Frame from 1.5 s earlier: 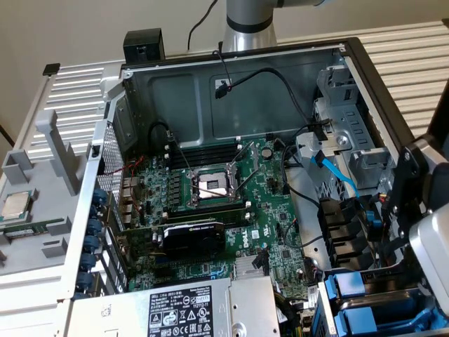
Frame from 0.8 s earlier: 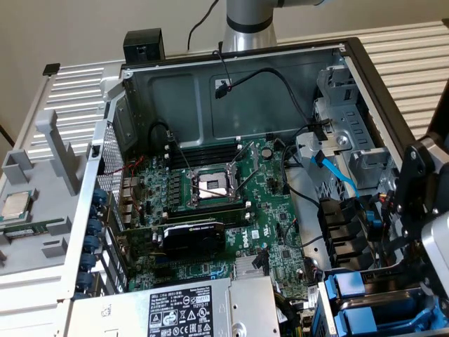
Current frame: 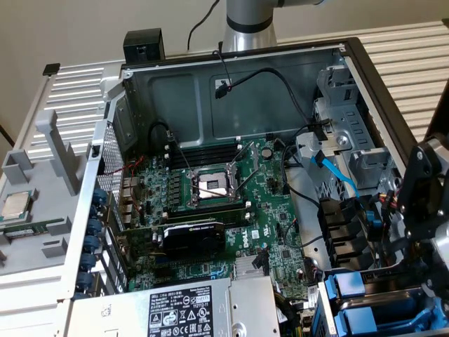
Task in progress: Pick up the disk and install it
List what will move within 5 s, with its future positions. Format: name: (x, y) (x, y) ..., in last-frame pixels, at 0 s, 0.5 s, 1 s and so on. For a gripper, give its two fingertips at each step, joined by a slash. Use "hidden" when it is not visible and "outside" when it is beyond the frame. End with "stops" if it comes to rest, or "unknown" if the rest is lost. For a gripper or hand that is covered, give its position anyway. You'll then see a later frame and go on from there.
black robot gripper: (387, 248)/(394, 269) (388, 250)/(395, 270) (389, 253)/(396, 271) (390, 255)/(396, 272) (391, 257)/(397, 274) (391, 260)/(398, 276) (391, 260)/(398, 276) (392, 256)/(399, 272) stops

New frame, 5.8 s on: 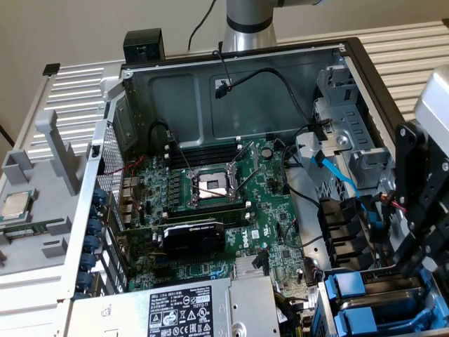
black robot gripper: (395, 259)/(404, 274) (394, 259)/(404, 274) (394, 258)/(403, 273) (393, 257)/(402, 272) (392, 256)/(400, 271) (391, 256)/(399, 270) (391, 256)/(400, 271) (390, 256)/(400, 271) stops

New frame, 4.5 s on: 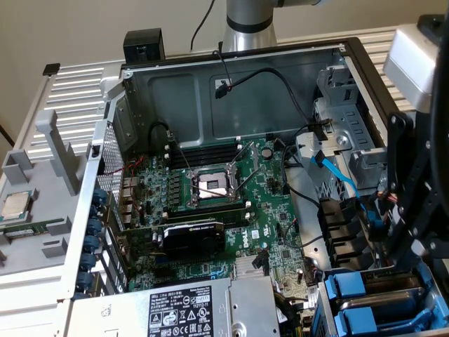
black robot gripper: (389, 256)/(398, 269) (388, 256)/(397, 268) (388, 255)/(396, 268) (387, 255)/(396, 267) (387, 253)/(395, 265) stops

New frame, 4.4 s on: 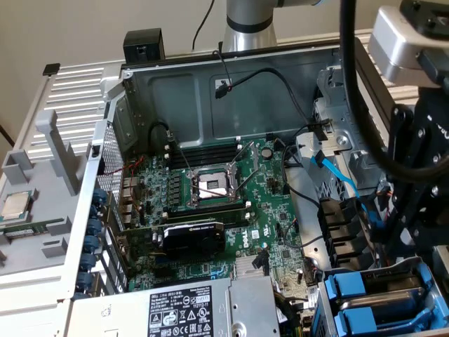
black robot gripper: (385, 249)/(393, 259) (385, 251)/(393, 261) (385, 254)/(393, 264) (385, 256)/(393, 266) (385, 257)/(393, 268) stops

